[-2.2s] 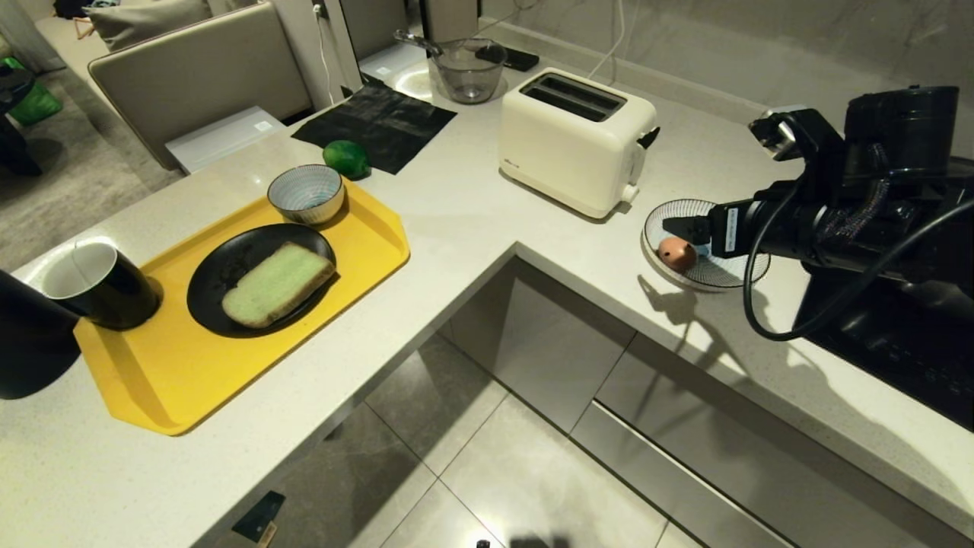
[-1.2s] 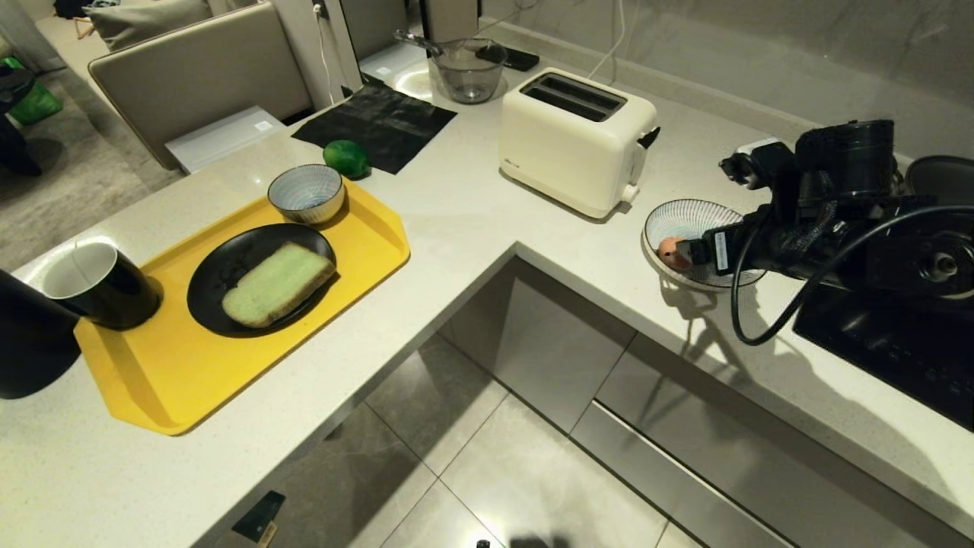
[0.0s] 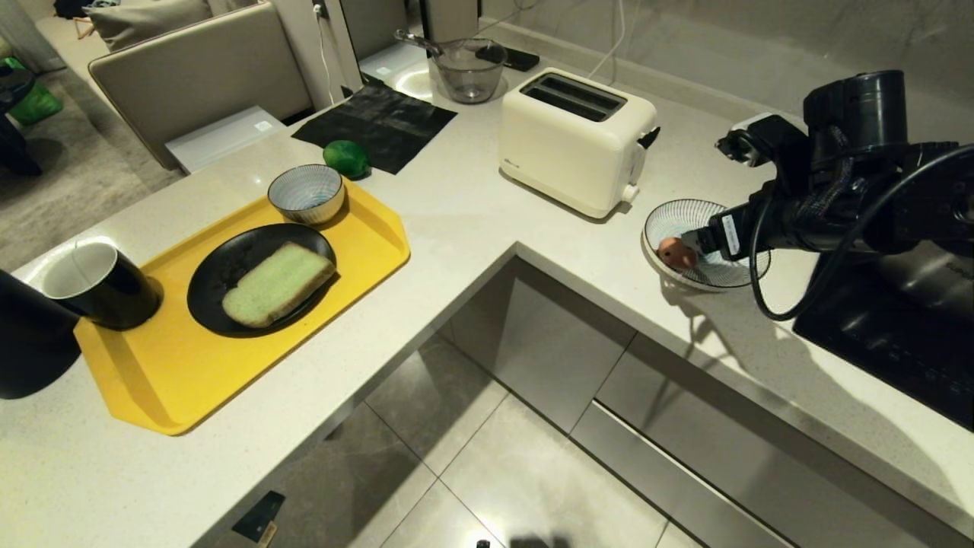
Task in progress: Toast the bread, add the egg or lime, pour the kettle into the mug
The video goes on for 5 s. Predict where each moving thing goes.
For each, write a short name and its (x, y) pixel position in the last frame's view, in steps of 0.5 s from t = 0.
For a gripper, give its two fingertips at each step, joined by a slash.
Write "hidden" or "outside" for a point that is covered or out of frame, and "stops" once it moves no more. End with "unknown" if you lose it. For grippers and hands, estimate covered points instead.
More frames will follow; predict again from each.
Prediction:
robot's right gripper: (689, 238)/(766, 210) (680, 246)/(754, 220) (673, 251)/(743, 227) (668, 251)/(736, 227) (663, 257)/(730, 233) (661, 254)/(726, 232) (664, 258)/(728, 236) (667, 260)/(732, 238) (672, 261)/(737, 239) (676, 262)/(735, 242) (693, 258)/(720, 249)

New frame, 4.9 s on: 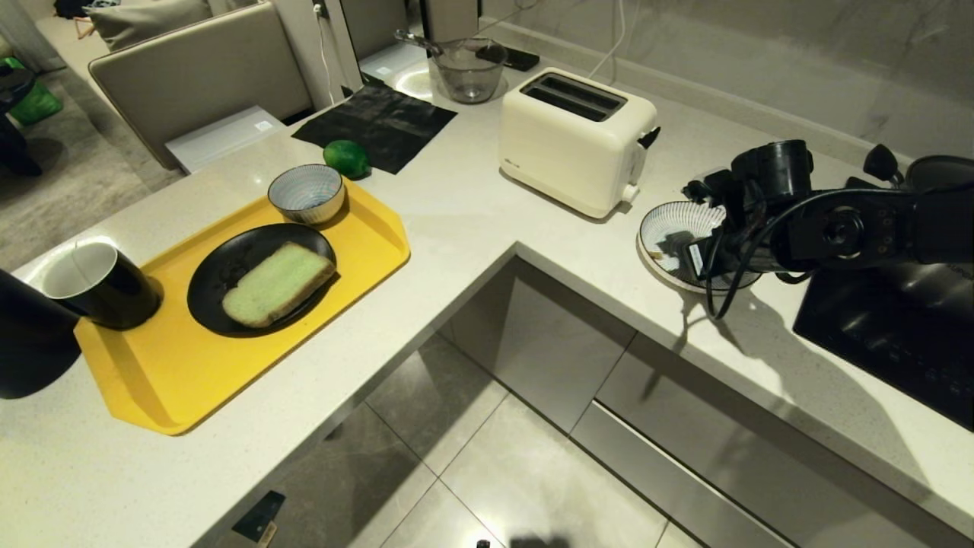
brown egg: hidden hidden hidden hidden (746, 125) (773, 59) (795, 16) (851, 1) hidden hidden hidden
robot's right gripper: (690, 259)/(721, 249) (695, 255)/(722, 247) (696, 240)/(724, 231) (705, 199)/(735, 190) (722, 141)/(756, 131) (748, 66)/(788, 58) (771, 16)/(814, 10) outside outside outside outside

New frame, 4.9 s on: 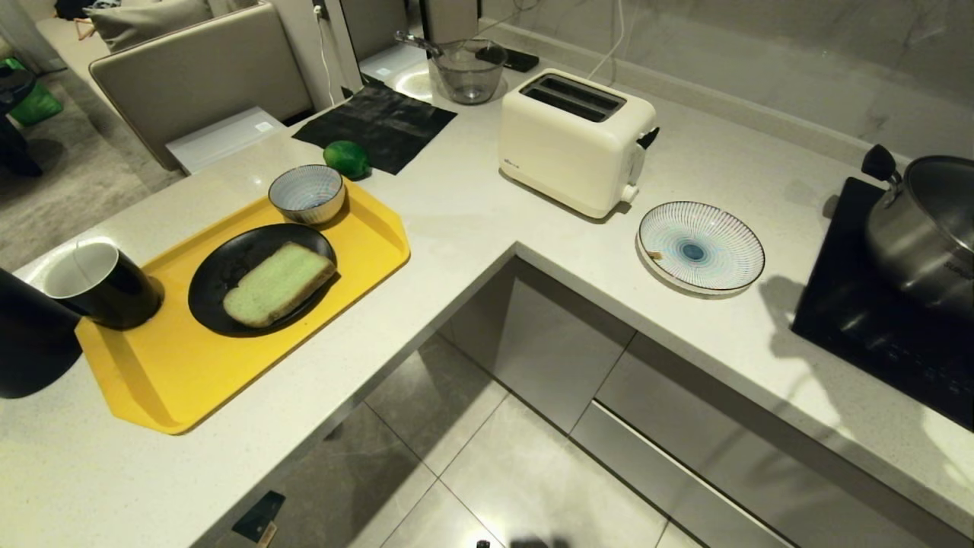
brown egg: hidden (944, 41) (946, 38) (948, 34) (943, 43) (917, 86) (902, 107) (907, 110) (915, 120) (925, 122) (911, 136)
robot's right gripper: outside (923, 18)/(970, 29) (871, 47)/(917, 54) (865, 48)/(910, 55) (932, 8)/outside (889, 79)/(933, 82) (864, 94)/(905, 95) (871, 100)/(912, 100) (884, 103)/(923, 103) (890, 109)/(929, 109) (873, 128)/(908, 123)

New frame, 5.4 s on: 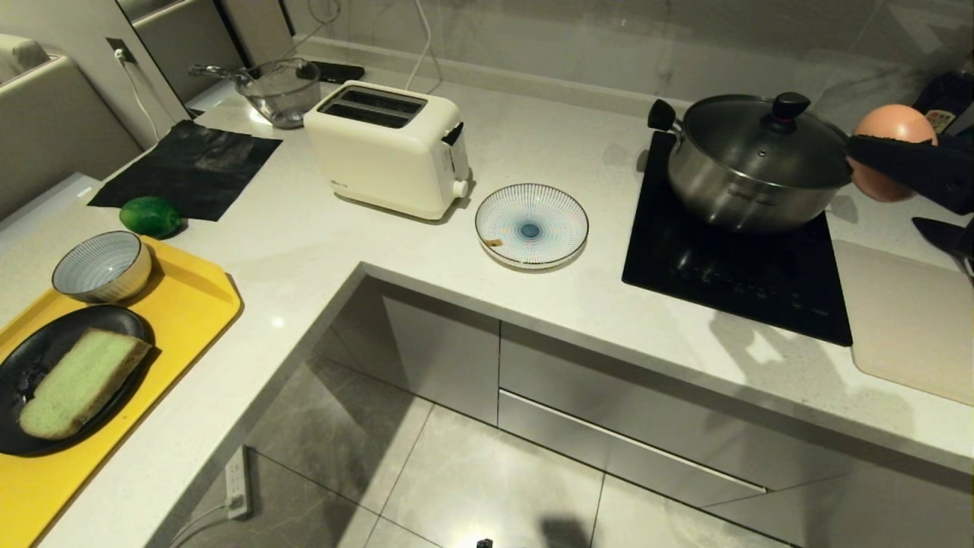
brown egg: (890, 152) (879, 151) (875, 133) (882, 114) (894, 95) (896, 81) (855, 95) (844, 84) (841, 73) (836, 74) (831, 84)
robot's right gripper: (856, 145)/(891, 140) (843, 146)/(879, 140) (840, 121)/(876, 117) (841, 118)/(877, 113) (849, 108)/(885, 105) (865, 68)/(901, 68) (823, 89)/(860, 86) (815, 74)/(854, 73) (806, 69)/(845, 68) (806, 68)/(844, 66) (799, 79)/(837, 77)

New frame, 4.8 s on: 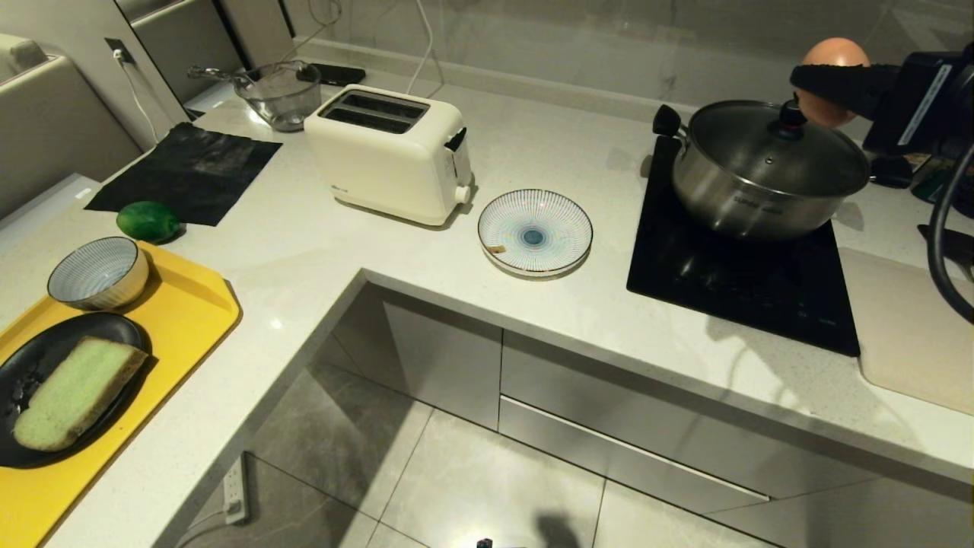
brown egg: (831, 82) (823, 97) (793, 115) (738, 142) (727, 121) (728, 93) (703, 83) (647, 60) (618, 58) (592, 69) (552, 84)
robot's right gripper: (798, 78)/(837, 76) (789, 108)/(826, 107) (766, 103)/(801, 104) (714, 142)/(747, 137) (699, 126)/(732, 117) (701, 91)/(736, 80) (686, 71)/(722, 57) (621, 66)/(655, 52) (579, 68)/(612, 54) (568, 75)/(600, 61) (533, 89)/(565, 75)

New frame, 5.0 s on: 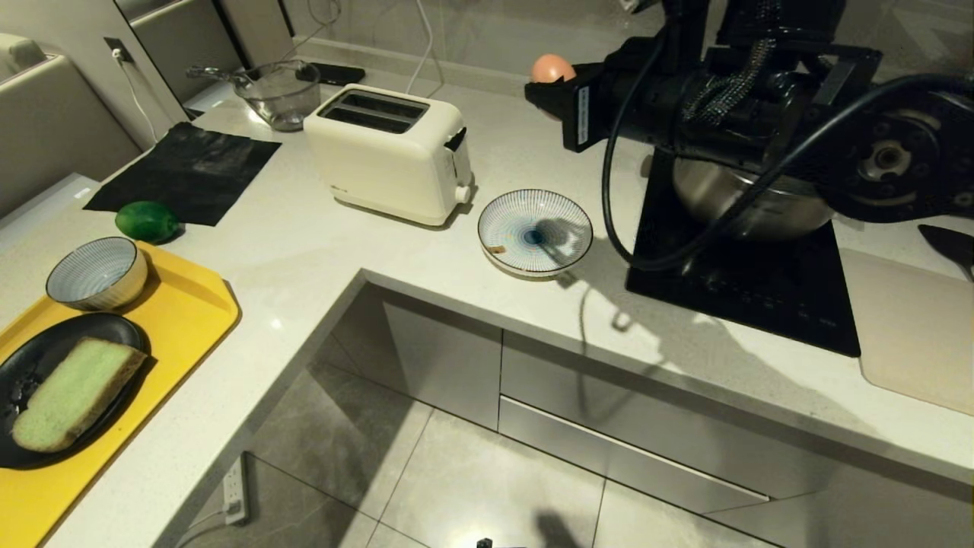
brown egg: (552, 84) (491, 111) (503, 89) (540, 52) (586, 32) (618, 46) (636, 47) (640, 45) (638, 49) (634, 56) (625, 64)
robot's right gripper: (533, 89)/(565, 75) (470, 117)/(501, 109) (482, 95)/(514, 89) (520, 49)/(556, 47) (556, 36)/(594, 34) (593, 44)/(631, 42) (611, 46)/(651, 44) (616, 43)/(655, 41) (615, 48)/(655, 46) (608, 56)/(647, 53) (599, 62)/(638, 59)

